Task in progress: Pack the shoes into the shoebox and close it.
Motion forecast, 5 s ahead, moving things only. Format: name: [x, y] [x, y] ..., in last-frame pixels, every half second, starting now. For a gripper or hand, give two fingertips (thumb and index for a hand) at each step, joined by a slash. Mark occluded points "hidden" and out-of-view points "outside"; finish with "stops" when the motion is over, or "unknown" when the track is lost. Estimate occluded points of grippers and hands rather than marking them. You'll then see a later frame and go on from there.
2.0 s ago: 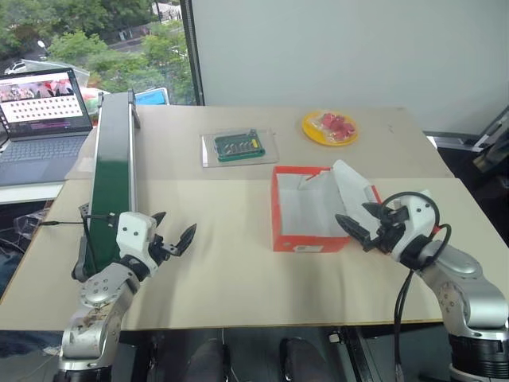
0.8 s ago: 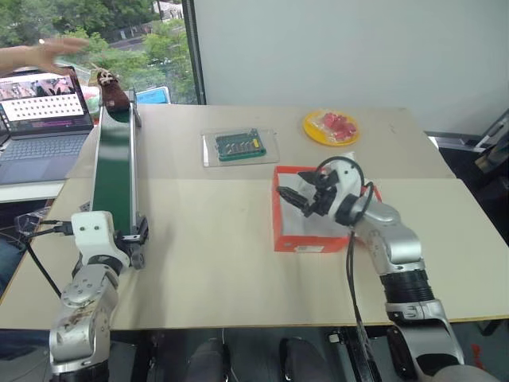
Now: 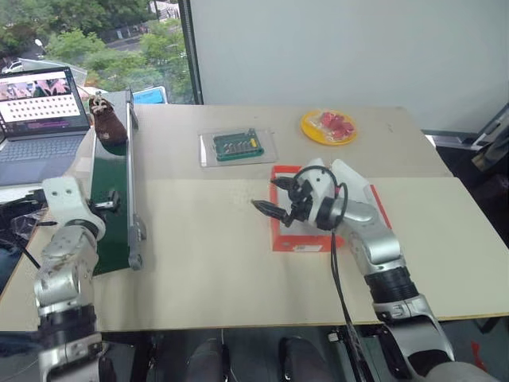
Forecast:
brown shoe with white laces: [107, 123] [109, 143] [104, 162] [104, 170] [113, 145] [256, 122] [284, 125] [297, 127] [297, 127] [303, 143] [313, 173]
left gripper: [115, 189]/[70, 191] [114, 166]/[75, 168] [126, 152]/[86, 157] [118, 169]/[95, 174] [130, 150]/[104, 152] [259, 114]/[248, 113] [286, 117]/[275, 116] [301, 119]/[289, 117] [300, 118]/[287, 117] [278, 122]/[252, 121] [248, 137]/[219, 129]
right gripper: [251, 201]/[270, 181] [244, 196]/[262, 174] [244, 195]/[262, 172] [250, 195]/[268, 173] [254, 181]/[275, 162] [292, 116]/[300, 119] [299, 112]/[309, 111] [303, 106]/[312, 107] [306, 111]/[312, 110] [308, 128]/[313, 125] [312, 158]/[315, 153]

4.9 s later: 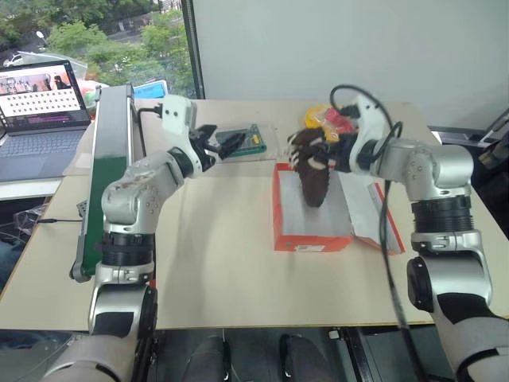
brown shoe with white laces: [311, 166] [323, 201] stops
brown shoe with white laces: hidden hidden hidden hidden [58, 45] [98, 73] [93, 66] [90, 75] [102, 98] [107, 120] [104, 143]
left gripper: [246, 133]/[217, 126] [255, 153]/[227, 141] [255, 154]/[226, 142] [208, 160]/[173, 153] [161, 166]/[119, 164] [123, 189]/[77, 192] [112, 192]/[66, 197] [113, 191]/[68, 194] [116, 190]/[72, 192] [113, 180]/[70, 182] [106, 155]/[66, 157]
right gripper: [309, 150]/[313, 146] [321, 189]/[323, 183] [322, 190]/[325, 184] [290, 187]/[301, 175] [258, 185]/[278, 166] [246, 188]/[265, 166] [238, 196]/[257, 175] [236, 193]/[256, 173] [238, 191]/[257, 171] [244, 188]/[264, 168] [249, 184]/[268, 164]
human hand: outside outside outside outside [43, 44]/[57, 29] [84, 67]/[101, 60] [89, 62]/[91, 41] [91, 60]/[82, 42] outside outside outside

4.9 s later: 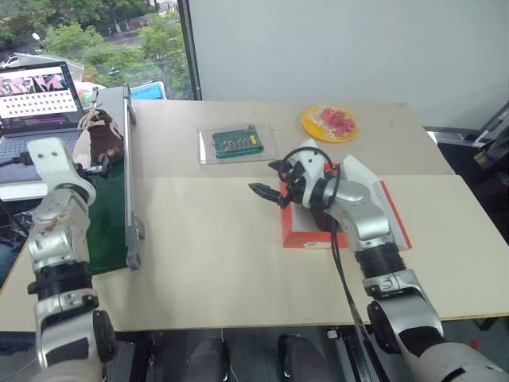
brown shoe with white laces: [104, 138] [103, 164] [109, 171] [210, 141] [266, 131] [277, 129] [302, 142] [317, 174] [314, 199] [312, 207] [314, 211]
left gripper: [105, 154]/[64, 157] [112, 158]/[76, 160] [117, 174]/[90, 173] [211, 146]/[193, 145] [262, 136]/[248, 135] [270, 132]/[251, 133] [249, 132]/[224, 133] [236, 137]/[208, 138] [233, 144]/[205, 145] [229, 154]/[200, 156] [229, 160]/[199, 162]
right gripper: [248, 185]/[267, 164] [251, 182]/[271, 162] [251, 182]/[271, 162] [266, 133]/[278, 128] [272, 121]/[282, 120] [279, 126]/[287, 124] [307, 139]/[313, 135] [322, 168]/[326, 164] [315, 191]/[318, 184] [301, 199]/[301, 189] [297, 205]/[293, 194]

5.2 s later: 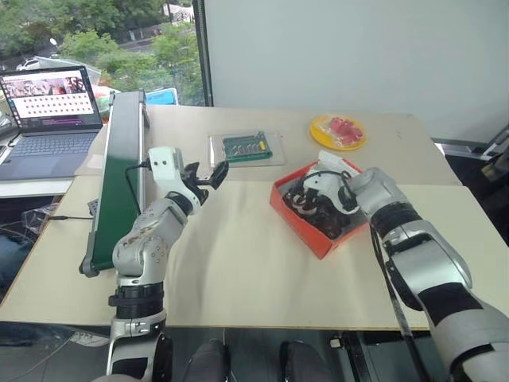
brown shoe with white laces: [314, 211] [313, 209] [313, 207] [314, 206] [312, 206] [295, 203] [278, 198] [278, 198] [275, 197] hidden hidden
red shoebox with hinged lid: [324, 205] [324, 205] [324, 204] [324, 204] [323, 204] [309, 201] [292, 199] [294, 198] [293, 188] [281, 197] [280, 199]
left gripper: [228, 161]/[199, 162] [250, 177]/[224, 169] [274, 195]/[252, 176] [290, 207]/[271, 181] [282, 209]/[266, 180] [285, 214]/[269, 183] [289, 214]/[273, 184] [289, 214]/[273, 183] [285, 214]/[268, 182] [255, 191]/[232, 162] [239, 197]/[213, 175]
right gripper: [297, 208]/[291, 195] [341, 220]/[332, 203] [380, 221]/[383, 213] [386, 223]/[396, 220] [369, 217]/[374, 214] [348, 227]/[354, 220] [330, 237]/[338, 237] [348, 220]/[356, 219] [364, 147]/[371, 142] [303, 171]/[312, 170] [262, 181]/[273, 179]

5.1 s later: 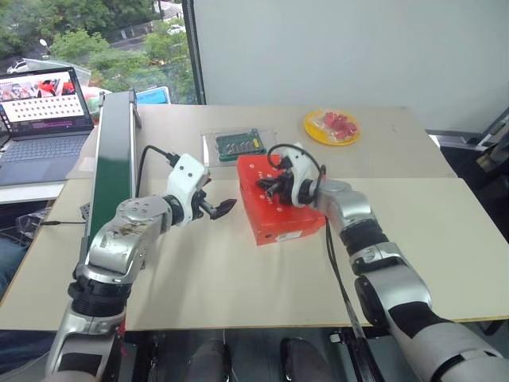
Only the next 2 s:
left gripper: [237, 200]/[211, 179] [234, 195]/[205, 177] [233, 188]/[205, 171] [233, 193]/[206, 173] [233, 207]/[209, 184]
right gripper: [255, 182]/[266, 180] [256, 187]/[264, 182] [258, 177]/[266, 173] [279, 167]/[296, 164] [306, 181]/[332, 177]

